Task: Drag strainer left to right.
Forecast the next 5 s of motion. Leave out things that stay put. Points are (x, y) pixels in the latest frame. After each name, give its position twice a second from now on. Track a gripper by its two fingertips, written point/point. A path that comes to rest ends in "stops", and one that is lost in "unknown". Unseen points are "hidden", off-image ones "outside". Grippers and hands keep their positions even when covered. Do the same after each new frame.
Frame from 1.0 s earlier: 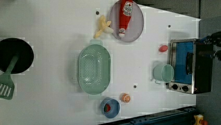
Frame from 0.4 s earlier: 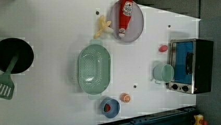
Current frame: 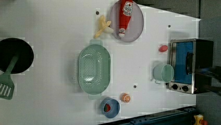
green oval strainer: (94, 69) (94, 69) (94, 69) (94, 69) (96, 70) (97, 69) (101, 67) (120, 66) (132, 64) (138, 64) (143, 64)
black two-finger gripper: (195, 71)/(202, 87) (130, 71)/(143, 86) (102, 67)/(109, 84) (90, 64)/(93, 82) (96, 66)/(99, 82) (100, 62)/(102, 78) (107, 60)/(108, 75) (123, 59)/(123, 74) (136, 57)/(136, 71) (141, 57)/(143, 71) (147, 58)/(151, 71)

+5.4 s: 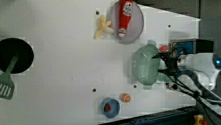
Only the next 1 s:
black two-finger gripper: (151, 58)/(157, 71) (177, 62)/(183, 76) (202, 65)/(210, 81)

